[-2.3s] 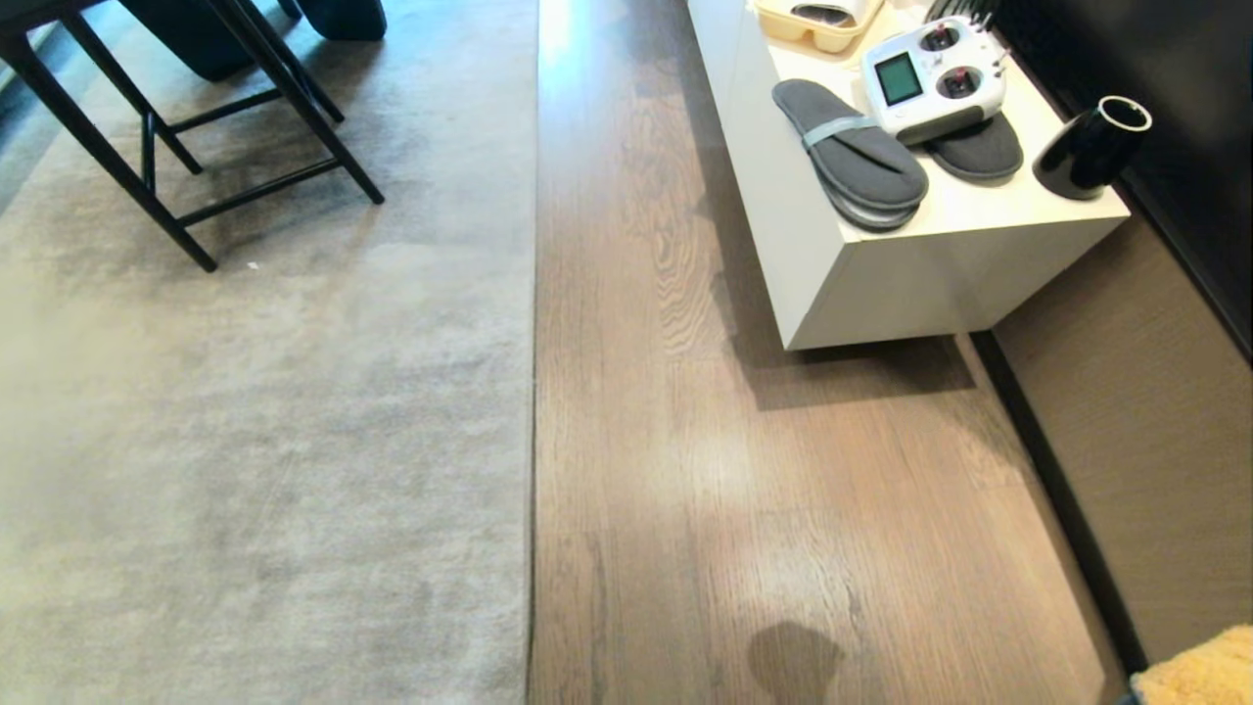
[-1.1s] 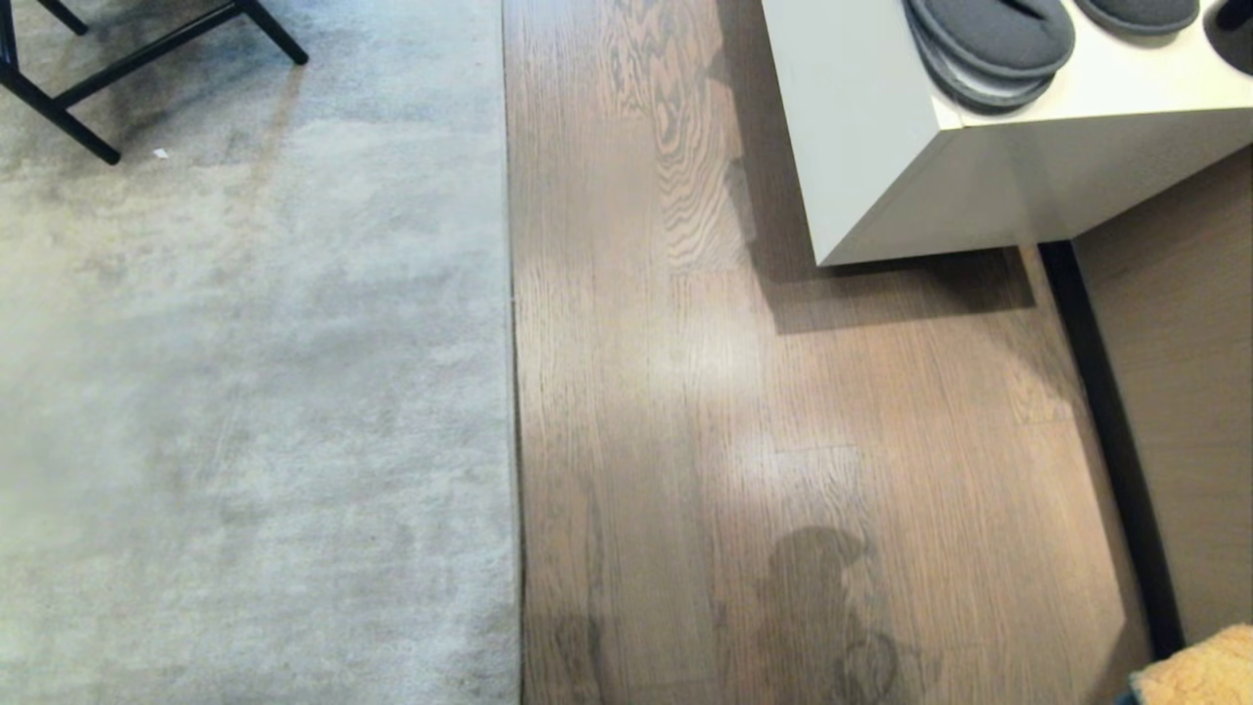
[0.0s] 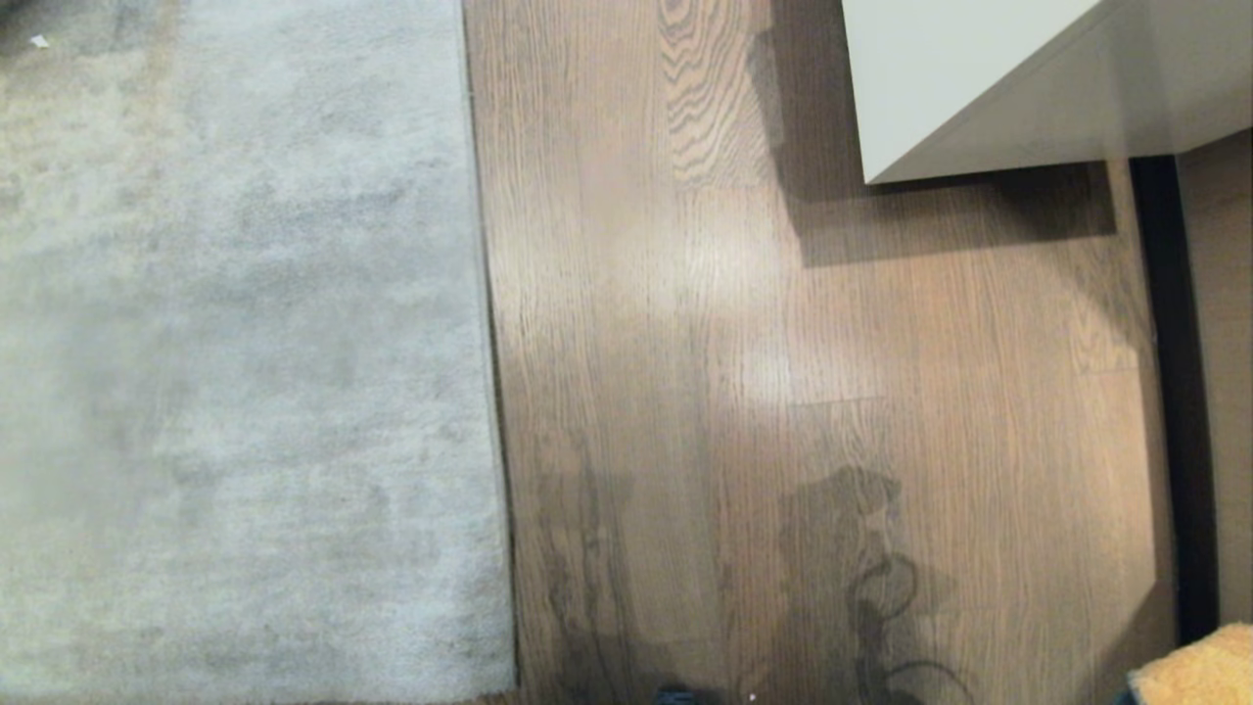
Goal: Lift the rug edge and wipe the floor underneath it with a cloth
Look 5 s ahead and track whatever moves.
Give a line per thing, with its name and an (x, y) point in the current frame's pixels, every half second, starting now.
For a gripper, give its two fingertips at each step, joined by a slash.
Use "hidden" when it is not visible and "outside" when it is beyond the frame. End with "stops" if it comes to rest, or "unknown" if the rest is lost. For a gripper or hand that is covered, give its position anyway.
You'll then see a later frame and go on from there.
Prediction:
orange and grey cloth: (1202, 672) (1202, 674) (1199, 674) (1180, 650) (1122, 576) (1056, 483) (1020, 440) (996, 436) (988, 440) (981, 440) (972, 436)
robot's right gripper: outside outside outside outside (1158, 559)/(1173, 555) (1061, 475)/(1074, 474) (1029, 439)/(1041, 439) (1011, 444)/(1022, 444) (1004, 439)/(1014, 440) (1001, 448)/(1012, 448) (984, 432)/(1035, 433)

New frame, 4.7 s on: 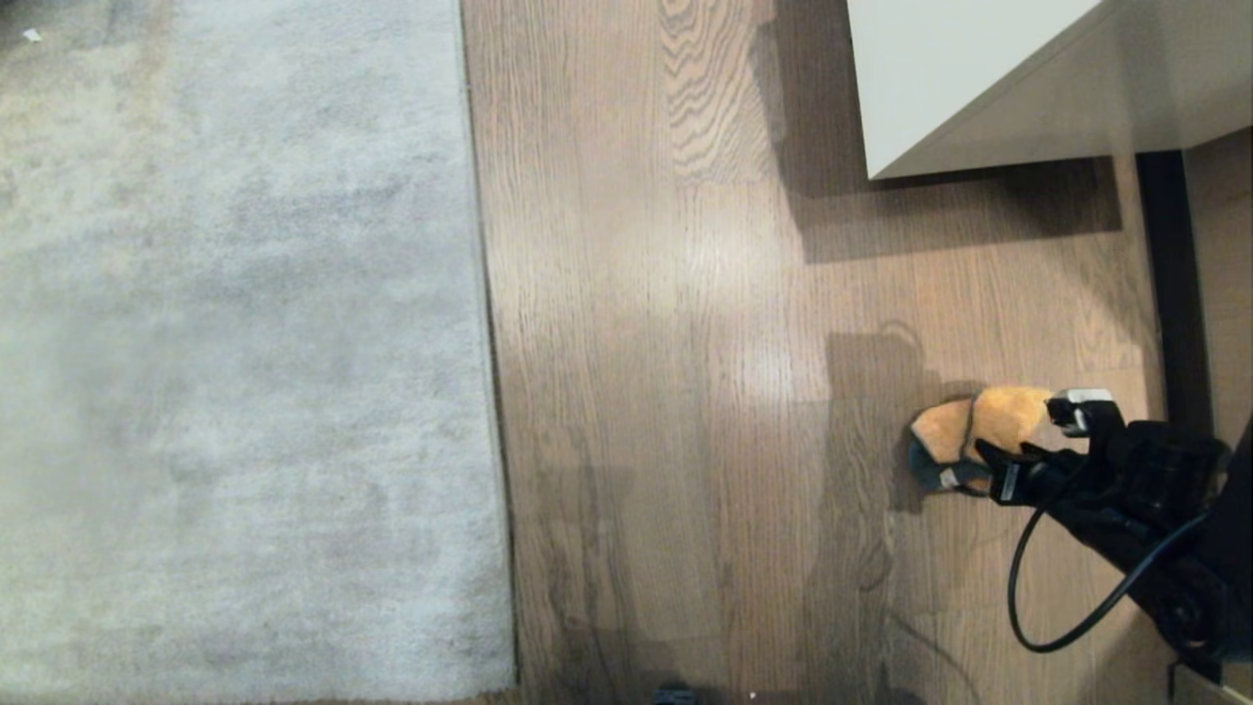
robot's right gripper: (992, 441)/(1022, 442) (980, 433)/(1044, 433) (982, 453)/(1062, 453) (1000, 467)/(1091, 464) (1027, 478)/(1100, 475) (1072, 473)/(1074, 473) (1106, 462)/(1108, 462) (1165, 505)/(1167, 505) (1218, 642)/(1221, 641) outside outside

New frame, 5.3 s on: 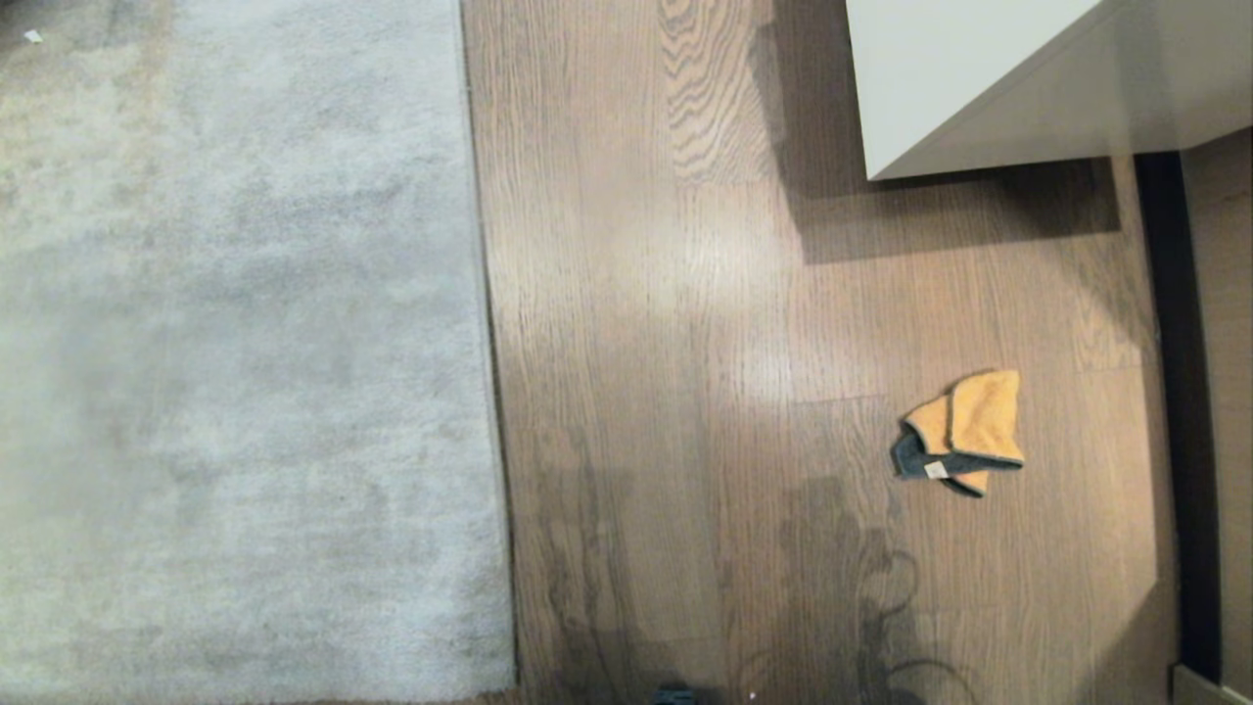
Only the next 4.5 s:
orange and grey cloth: (963, 433) (963, 433) (963, 433) (958, 437) (952, 442) (944, 451) (929, 472) (914, 494) (901, 517) (891, 542)

